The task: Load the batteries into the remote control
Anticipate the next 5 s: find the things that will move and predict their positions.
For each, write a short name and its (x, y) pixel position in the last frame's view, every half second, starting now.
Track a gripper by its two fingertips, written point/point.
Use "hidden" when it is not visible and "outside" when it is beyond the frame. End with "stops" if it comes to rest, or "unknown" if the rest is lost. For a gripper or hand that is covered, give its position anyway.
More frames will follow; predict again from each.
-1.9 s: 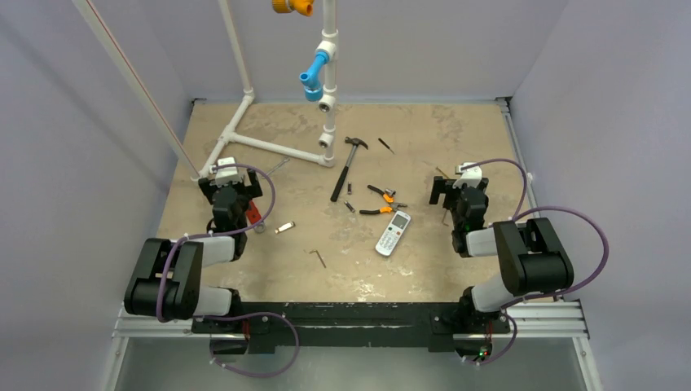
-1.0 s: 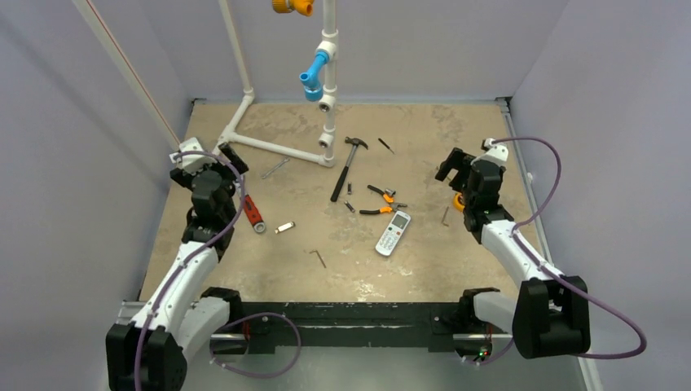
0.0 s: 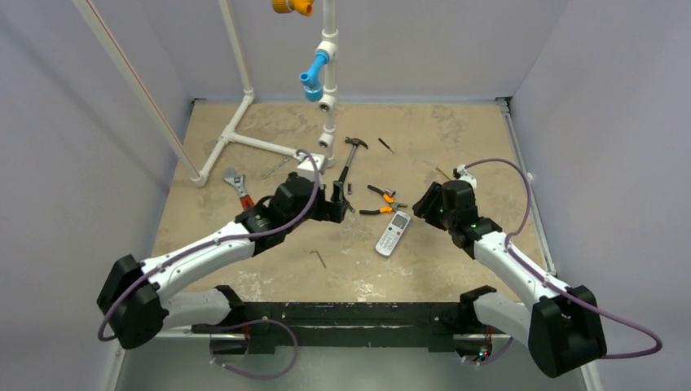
robot's left gripper: (318, 195)/(347, 202) (368, 206)/(395, 219) (385, 227)/(408, 243) (386, 231)/(405, 245) (390, 233)/(401, 242) (394, 229)/(404, 237) (395, 223)/(404, 231) stops
robot's right gripper: (414, 206)/(427, 213) (422, 208)/(438, 218) (432, 204)/(448, 214) (433, 205)/(447, 214) (435, 204)/(448, 211) (427, 197)/(443, 206) (409, 198)/(425, 207) (403, 202)/(412, 208) stops

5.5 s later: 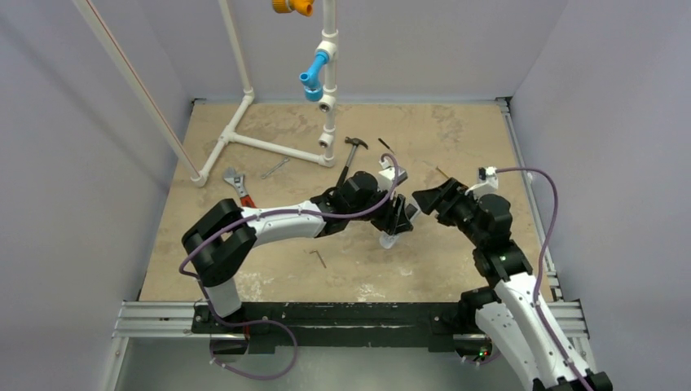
white remote control: (399, 225) (381, 184) (379, 185) (379, 188) (381, 188) (382, 188) (383, 191) (377, 191) (372, 192) stops
robot's left gripper: (402, 219)/(411, 226) (381, 181)/(392, 180) (379, 182)/(390, 180) (380, 186)/(391, 184) (381, 187)/(392, 185) (382, 188)/(393, 186) (373, 179)/(391, 175) (371, 183)/(383, 180) stops
robot's right gripper: (414, 193)/(430, 200) (413, 201)/(430, 201) (380, 215)/(399, 212) (376, 202)/(391, 201) (373, 203)/(383, 202) (377, 205)/(382, 204) (382, 210)/(388, 208) stops

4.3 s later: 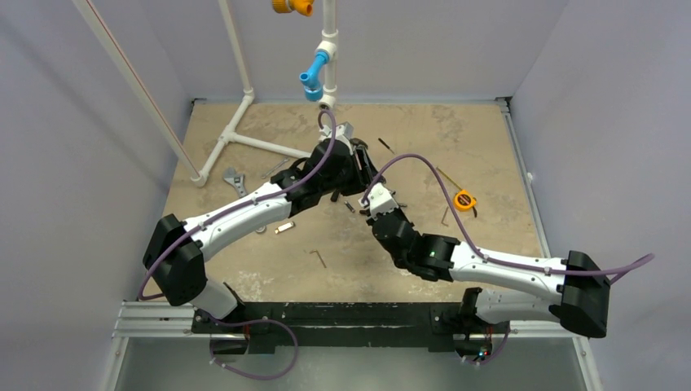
white remote control: (371, 192) (371, 192) (374, 198) (372, 207) (363, 215) (355, 224) (355, 221) (350, 216) stops
white battery cover: hidden hidden hidden (377, 223) (369, 229) (360, 240) (361, 237) (357, 231) stops
robot's left gripper: (369, 184)/(384, 180) (372, 182)/(381, 180) (378, 184)/(381, 183) (372, 189)/(377, 189) (361, 193)/(364, 193) (355, 207)/(357, 207) (355, 202)/(357, 202) (348, 199)/(350, 198) stops
robot's right gripper: (382, 210)/(389, 206) (383, 209)/(389, 205) (374, 207)/(389, 198) (374, 202)/(395, 191) (378, 205)/(394, 192) (366, 232)/(377, 210) (362, 233)/(375, 211) (349, 228)/(368, 208) (348, 233)/(364, 216) (350, 232)/(360, 221) (350, 232)/(360, 222)

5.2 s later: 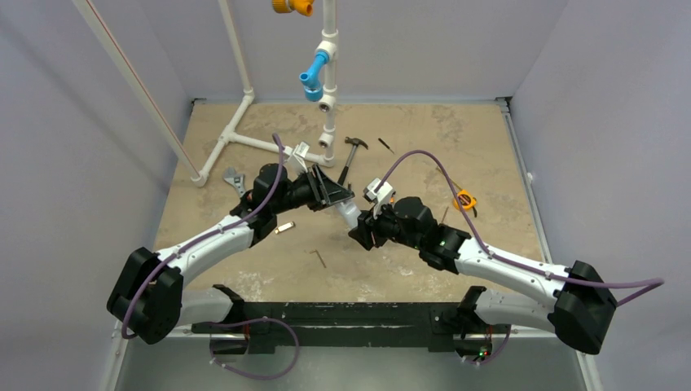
white remote control: (350, 213) (352, 213) (353, 213) (354, 214) (355, 223) stops
white battery cover: (357, 227) (358, 227) (359, 228) (360, 229) (361, 240) stops
robot's left gripper: (348, 196)/(353, 194) (352, 200)/(357, 198) (353, 200)/(357, 199) (354, 200)/(357, 200) (356, 214)/(359, 214) (358, 219)/(361, 219) stops
robot's right gripper: (350, 231)/(360, 221) (351, 230)/(361, 219) (351, 228)/(362, 218) (350, 230)/(368, 207) (365, 247)/(369, 221) (367, 251)/(367, 234) (366, 253)/(365, 236) (365, 255)/(364, 238) (366, 252)/(366, 236) stops

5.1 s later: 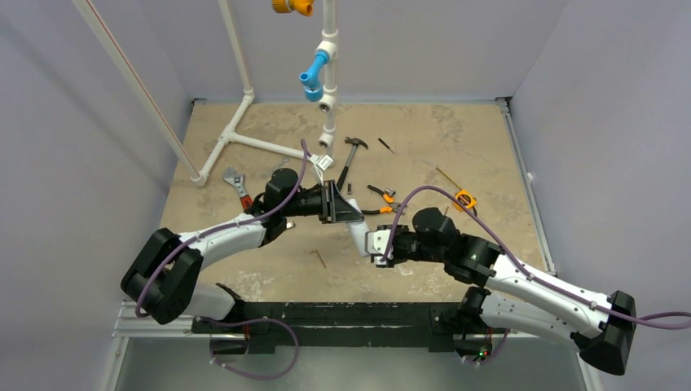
robot's right gripper: (369, 248)/(369, 234) (370, 247)/(371, 232) (371, 250)/(371, 232) (372, 254)/(373, 231) (370, 258)/(373, 227) (364, 229)/(384, 208) (367, 241)/(387, 225) (363, 249)/(380, 235) (363, 251)/(376, 239) (362, 250)/(373, 241) (363, 250)/(371, 243)

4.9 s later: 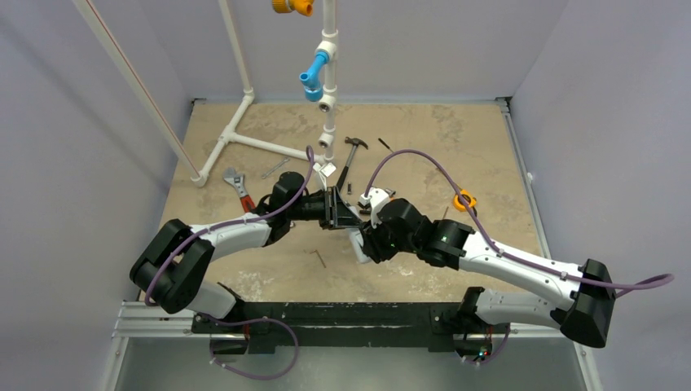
white remote control: (357, 234) (356, 233) (349, 233) (331, 230) (314, 227) (307, 226) (308, 228) (309, 229) (311, 229) (317, 224) (332, 218)
white battery cover: (364, 253) (379, 263) (411, 290) stops
small black battery: hidden hidden hidden hidden (349, 206) (349, 206) (349, 206) hidden hidden hidden (362, 225)
robot's left gripper: (361, 225)/(363, 224) (359, 224)/(362, 223) (352, 225)/(356, 224) (336, 220)/(341, 219) (311, 216)/(315, 215) (304, 217)/(308, 215) (306, 218)/(310, 216) (308, 218)/(311, 217) (309, 218)/(312, 217) (316, 215)/(319, 214) (333, 207)/(334, 209)
robot's right gripper: (363, 249)/(371, 243) (364, 248)/(371, 242) (368, 244)/(376, 239) (385, 223)/(398, 221) (373, 187)/(385, 187) (339, 204)/(348, 200) (344, 205)/(352, 200) (349, 208)/(352, 205) (349, 208)/(351, 206) (352, 209)/(354, 208) (360, 223)/(361, 221)

